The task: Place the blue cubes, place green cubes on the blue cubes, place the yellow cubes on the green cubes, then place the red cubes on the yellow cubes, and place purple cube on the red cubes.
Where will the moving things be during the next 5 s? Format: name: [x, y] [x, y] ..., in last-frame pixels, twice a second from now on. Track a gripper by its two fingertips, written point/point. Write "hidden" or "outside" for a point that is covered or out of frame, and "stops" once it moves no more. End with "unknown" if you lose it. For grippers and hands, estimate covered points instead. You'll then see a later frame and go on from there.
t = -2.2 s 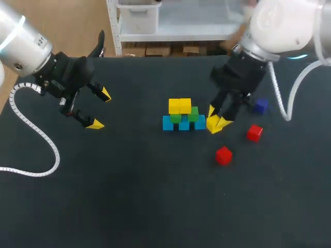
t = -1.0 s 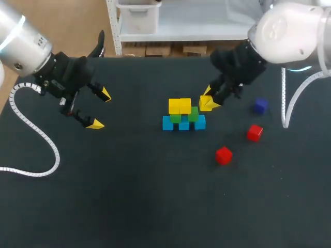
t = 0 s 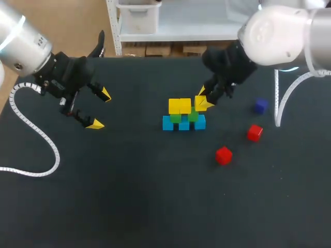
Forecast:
robot's right gripper: [202, 106]/[201, 99] [200, 105]/[199, 98] [199, 106]/[198, 99] [199, 107]/[198, 100] [198, 107]/[197, 100] [198, 108]/[197, 101] [198, 108]/[197, 101] [198, 113]/[195, 97] [208, 107]/[205, 87] [238, 114]/[227, 91] [266, 119]/[241, 100]

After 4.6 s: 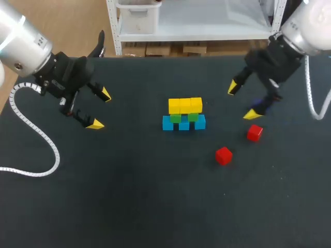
red cube: [254, 133] [254, 133] [254, 133] [254, 133] [254, 133] [253, 129] [248, 107] [233, 99] [217, 91] [200, 85] [192, 92]
robot's right gripper: [245, 117]/[231, 94] [269, 121]/[243, 102] [274, 128]/[244, 115] [269, 135]/[240, 122] [263, 136]/[246, 129] [257, 130]/[248, 126] [253, 109]/[246, 103] [233, 97]/[229, 90] [219, 89]/[217, 82] [202, 88]/[200, 81] [194, 96]/[193, 89]

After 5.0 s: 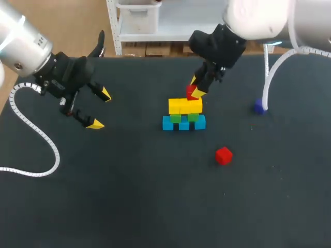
robot's right gripper: [194, 96]/[193, 89] [195, 100]/[194, 93] [194, 100]/[193, 93] [194, 100]/[193, 93] [194, 100]/[193, 93] [193, 99]/[192, 93] [193, 99]/[192, 93] [193, 100]/[192, 93] [194, 105]/[191, 88] [201, 96]/[198, 76] [225, 102]/[217, 81]

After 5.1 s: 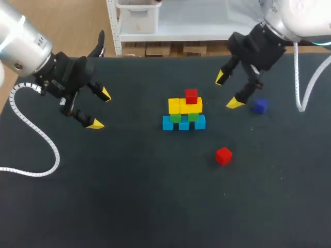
red cube: [224, 156] [224, 156] [224, 156] [224, 156] [224, 156] [207, 155] [187, 154] [176, 165] stops
robot's right gripper: [229, 107]/[219, 85] [245, 127]/[227, 104] [245, 152]/[222, 130] [237, 164]/[215, 142] [225, 159]/[218, 152] [212, 151]/[206, 143] [188, 157]/[183, 149] [176, 167]/[171, 159] [175, 169]/[169, 160] [187, 167]/[173, 142] [229, 153]/[216, 127]

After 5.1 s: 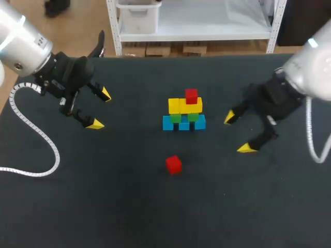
red cube: [174, 165] [174, 165] [174, 165] [174, 165] [174, 165] [174, 165] [174, 165] [174, 165] [174, 165] [173, 167] [165, 150]
robot's left gripper: [108, 101]/[101, 126] [108, 101]/[101, 126] [108, 101]/[101, 126] [112, 102]/[104, 128] [132, 124]/[123, 152] [146, 134]/[125, 160] [175, 144]/[147, 163] [185, 151]/[158, 166] [186, 156]/[159, 170] [177, 160]/[168, 165] [173, 147]/[165, 153]
robot's right gripper: [238, 150]/[227, 124] [282, 137]/[271, 110] [295, 132]/[281, 105] stops

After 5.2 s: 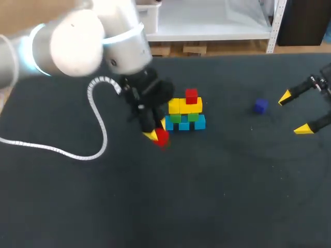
red cube: [161, 137] [149, 98] [157, 91] [165, 91] [171, 92] [175, 93] [178, 93] [179, 94] [179, 95] stops
robot's left gripper: [162, 131]/[156, 137] [147, 91]/[146, 99] [153, 86]/[153, 93] [164, 86]/[164, 94] [168, 86]/[168, 93] [172, 90]/[172, 96] [175, 90]/[175, 96] [176, 89]/[177, 96] [176, 91]/[176, 97] stops

